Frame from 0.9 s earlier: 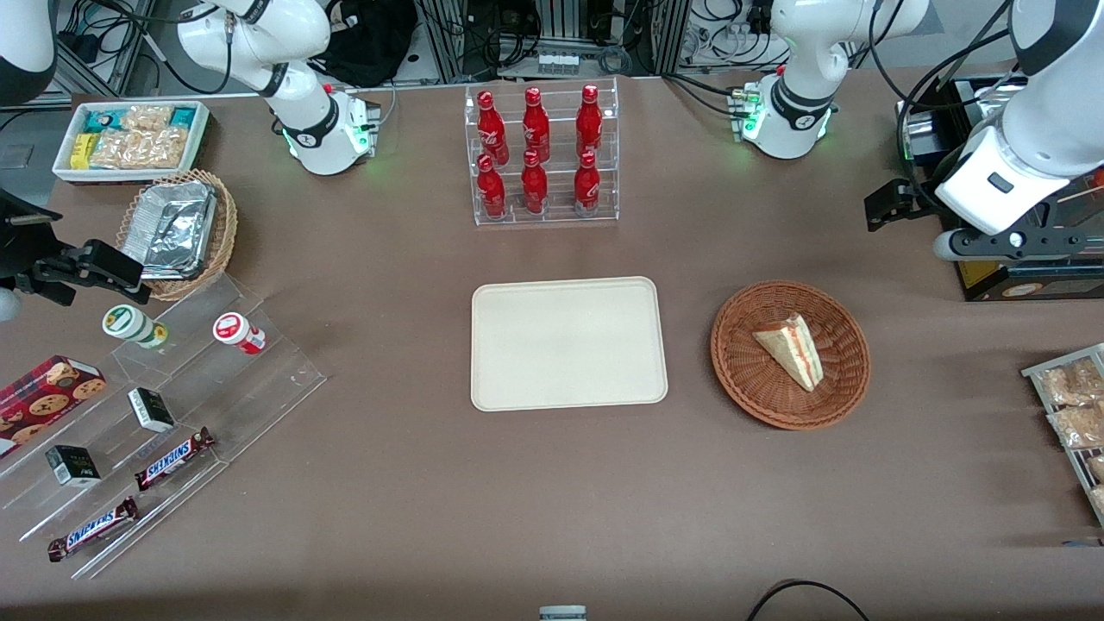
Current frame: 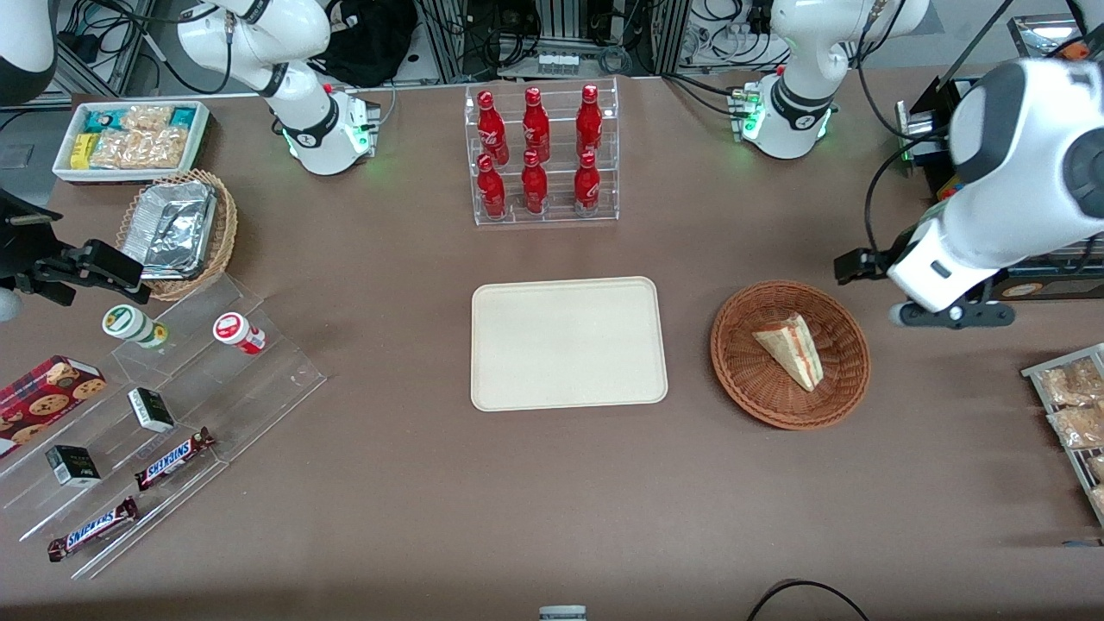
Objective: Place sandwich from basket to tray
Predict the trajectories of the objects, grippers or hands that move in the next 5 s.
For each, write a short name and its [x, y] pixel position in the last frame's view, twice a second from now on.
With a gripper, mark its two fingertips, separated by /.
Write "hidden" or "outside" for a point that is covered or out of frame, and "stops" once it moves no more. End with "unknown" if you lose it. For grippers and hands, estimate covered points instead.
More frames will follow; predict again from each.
triangular sandwich: [792, 350] [792, 350] [792, 350] [792, 350] [792, 352] [793, 355] [794, 355] [799, 343] [767, 334] [694, 343] [628, 349]
gripper: [842, 279]/[904, 279] [818, 304]/[873, 301] [799, 318]/[848, 306] [787, 327]/[828, 304] [784, 335]/[814, 303] [778, 347]/[805, 314] [777, 346]/[795, 324] [792, 328]/[797, 323] [763, 311]/[770, 306] [685, 317]/[692, 315] [612, 328]/[619, 326]

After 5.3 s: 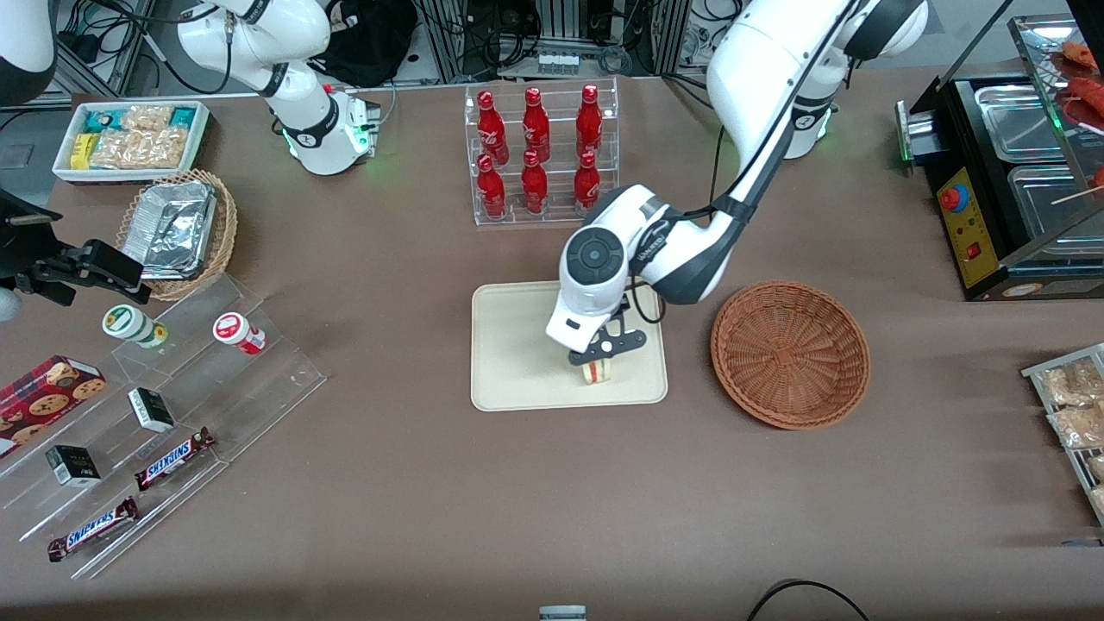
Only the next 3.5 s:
triangular sandwich: [593, 352] [584, 351] [574, 349] stops
gripper: [587, 325]/[594, 323] [565, 324]/[572, 322] [561, 326]/[570, 323] [541, 328]/[580, 317] [566, 303]/[615, 288] [644, 338]/[693, 314] [751, 337]/[806, 317] [841, 300]/[902, 287]

